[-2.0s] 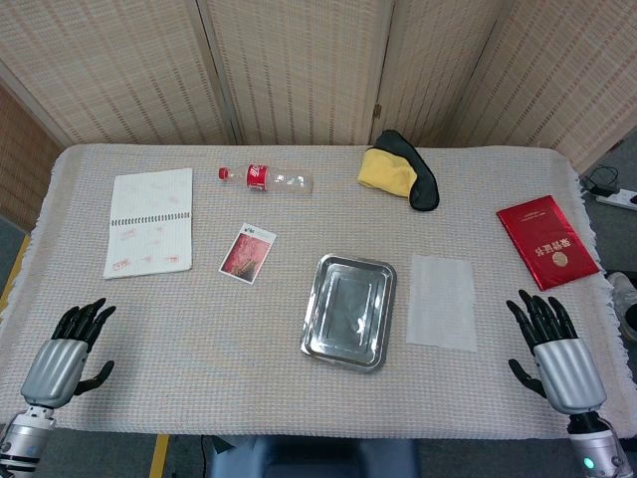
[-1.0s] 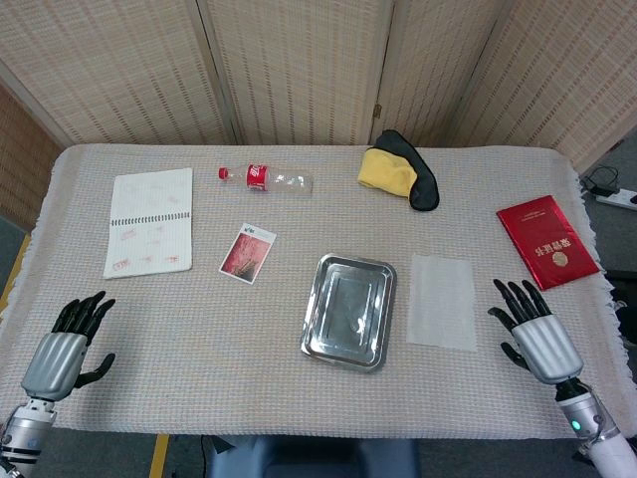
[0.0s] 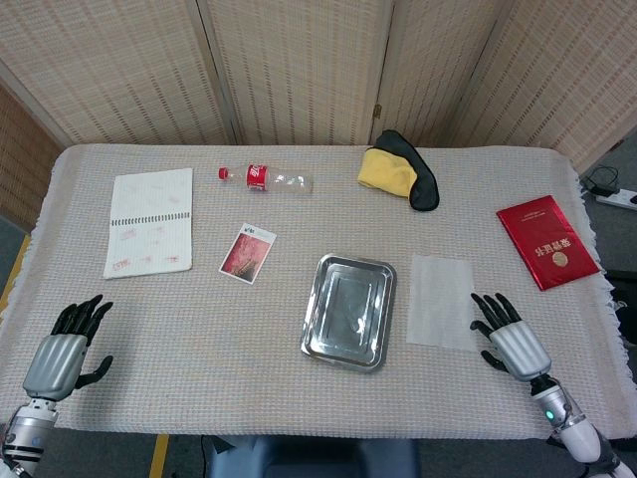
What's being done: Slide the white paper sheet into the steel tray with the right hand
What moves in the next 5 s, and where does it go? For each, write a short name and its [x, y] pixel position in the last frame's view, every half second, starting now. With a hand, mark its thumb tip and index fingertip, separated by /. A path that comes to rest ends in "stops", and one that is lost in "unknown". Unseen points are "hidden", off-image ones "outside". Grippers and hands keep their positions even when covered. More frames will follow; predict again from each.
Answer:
white paper sheet: [442, 303] [442, 303] [442, 302] [441, 302] [436, 297] [433, 287] [389, 290] [358, 304] [352, 314] stops
left robot hand: [110, 357]/[111, 304] [106, 357]/[107, 302] [101, 356]/[101, 301] [99, 356]/[97, 301] [98, 355]/[95, 300] [98, 355]/[96, 300] [96, 353]/[92, 298] [95, 353]/[91, 298] [93, 354]/[88, 297] stops
right robot hand: [483, 353]/[471, 328] [477, 353]/[466, 331] [473, 350]/[466, 331] [469, 349]/[465, 334] [461, 342]/[458, 329] [461, 323]/[459, 311] [414, 325]/[412, 315] [389, 340]/[382, 328] [383, 354]/[374, 337] [383, 357]/[373, 335] [380, 356]/[366, 330]

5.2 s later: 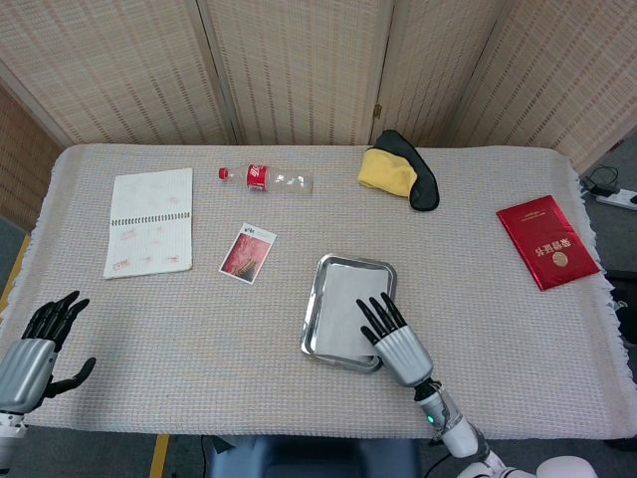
right robot hand: [379, 356]/[362, 329] [377, 362]/[347, 311] [377, 362]/[345, 306] [381, 358]/[349, 305] [375, 357]/[346, 305] [369, 359]/[344, 307] [375, 361]/[347, 312] [384, 360]/[351, 313] [389, 355]/[354, 304] [436, 353]/[411, 299] [493, 363]/[488, 304]

